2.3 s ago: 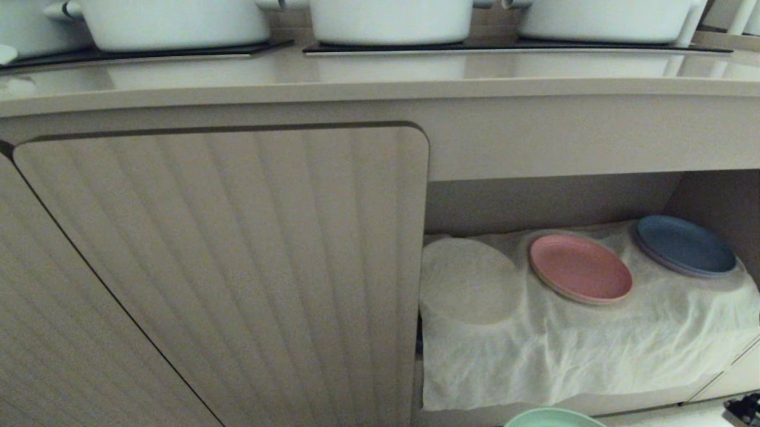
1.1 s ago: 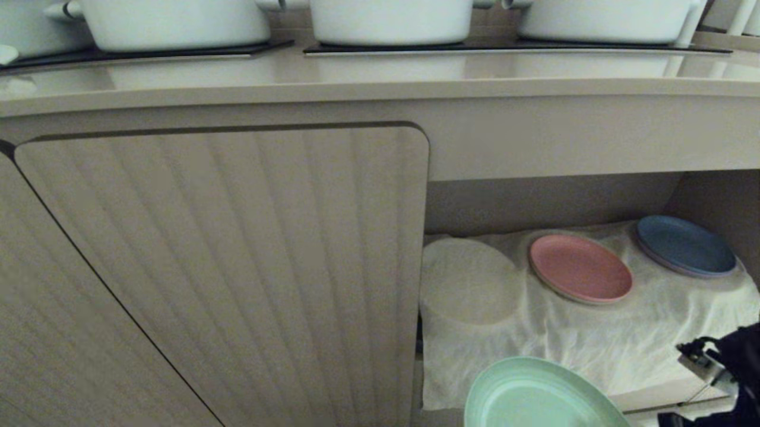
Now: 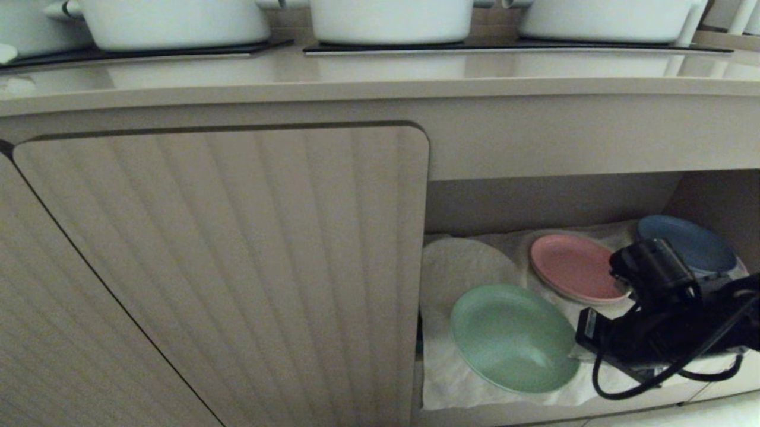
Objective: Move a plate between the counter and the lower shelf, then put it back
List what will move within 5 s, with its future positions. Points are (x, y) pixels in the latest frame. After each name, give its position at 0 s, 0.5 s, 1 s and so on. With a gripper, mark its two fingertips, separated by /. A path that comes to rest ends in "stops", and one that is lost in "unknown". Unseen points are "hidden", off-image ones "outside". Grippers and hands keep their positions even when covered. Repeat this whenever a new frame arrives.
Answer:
green plate: (515, 338) (503, 314) (488, 294) (475, 282) stops
robot's right gripper: (575, 359)/(578, 361) (558, 334)/(562, 336) (538, 314)/(541, 316) (523, 306)/(525, 308) (521, 306)/(523, 308) (518, 303)/(521, 305) (517, 303)/(520, 305) (513, 304)/(527, 315) (505, 301)/(539, 328) (507, 302)/(551, 335) (511, 306)/(562, 342)

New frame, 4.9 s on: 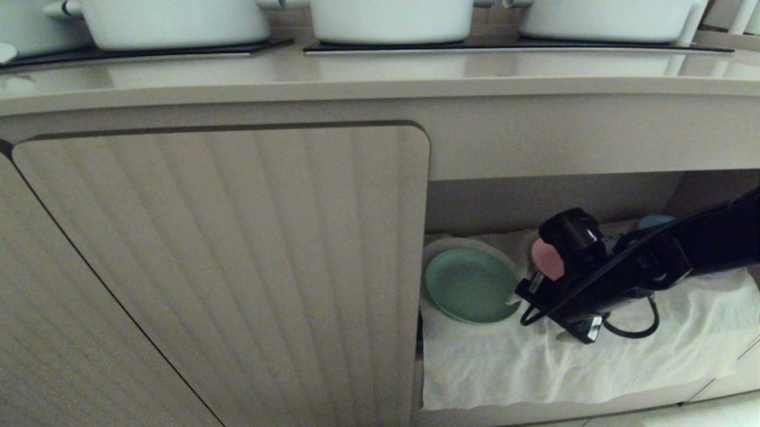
robot's right gripper: (511, 306)/(560, 341) (518, 317)/(573, 353) (540, 353)/(607, 388) (589, 417)/outside outside outside (743, 419)/(746, 420) (750, 414)/(753, 414) outside outside outside

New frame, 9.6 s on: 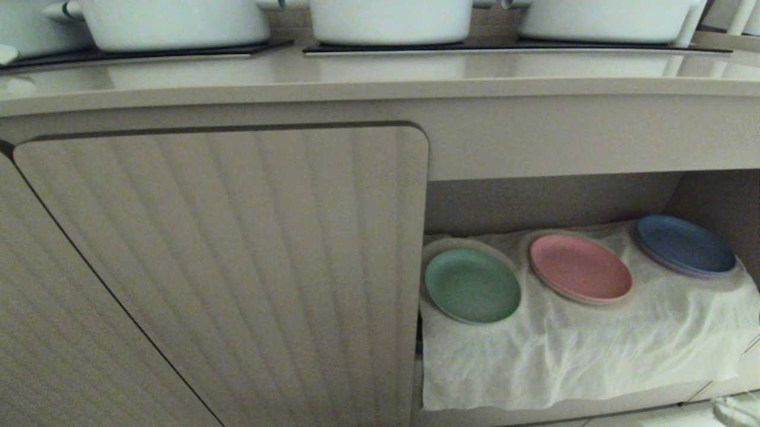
robot's right gripper: (712, 412)/(713, 410) (635, 378)/(636, 376) (581, 367)/(582, 366) (551, 344)/(552, 343) (535, 324)/(537, 324) (533, 319)/(535, 319) (529, 320)/(536, 321) (526, 328)/(554, 330) (521, 316)/(560, 325) (506, 310)/(549, 320) (505, 312)/(549, 322)

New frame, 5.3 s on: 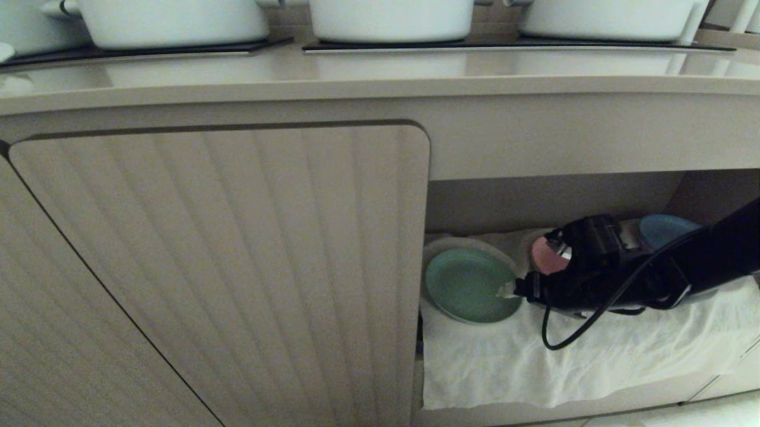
robot's right gripper: (500, 297)/(543, 311) (496, 292)/(538, 305) (489, 291)/(531, 304) (488, 287)/(530, 300) (485, 286)/(526, 298) (485, 286)/(526, 298) (482, 287)/(522, 299) (476, 284)/(516, 296) stops

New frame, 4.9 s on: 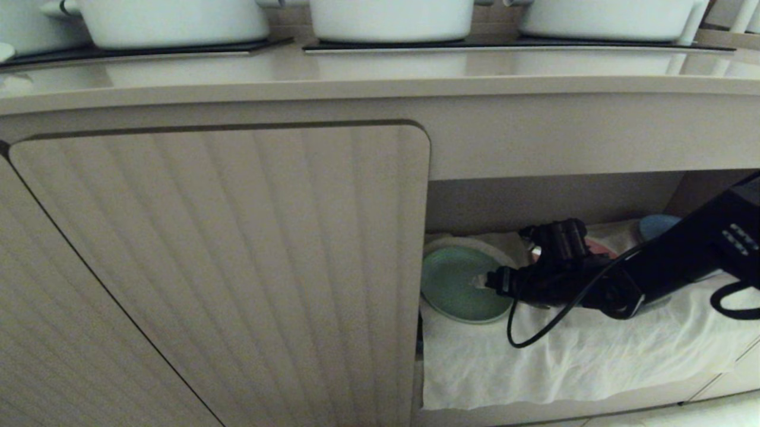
green plate: (465, 282) (464, 282) (462, 282) (460, 282) (458, 282) (458, 282) (458, 282) (454, 281) (450, 279) (453, 283) (459, 288)
robot's right gripper: (472, 285)/(512, 297) (471, 286)/(511, 298) (469, 287)/(509, 298) (468, 287)/(507, 298) (464, 288)/(504, 298) (466, 292)/(508, 302) (474, 296)/(505, 303) (487, 299)/(491, 300) (487, 300)/(491, 300) (492, 305)/(495, 305) (497, 304)/(501, 305)

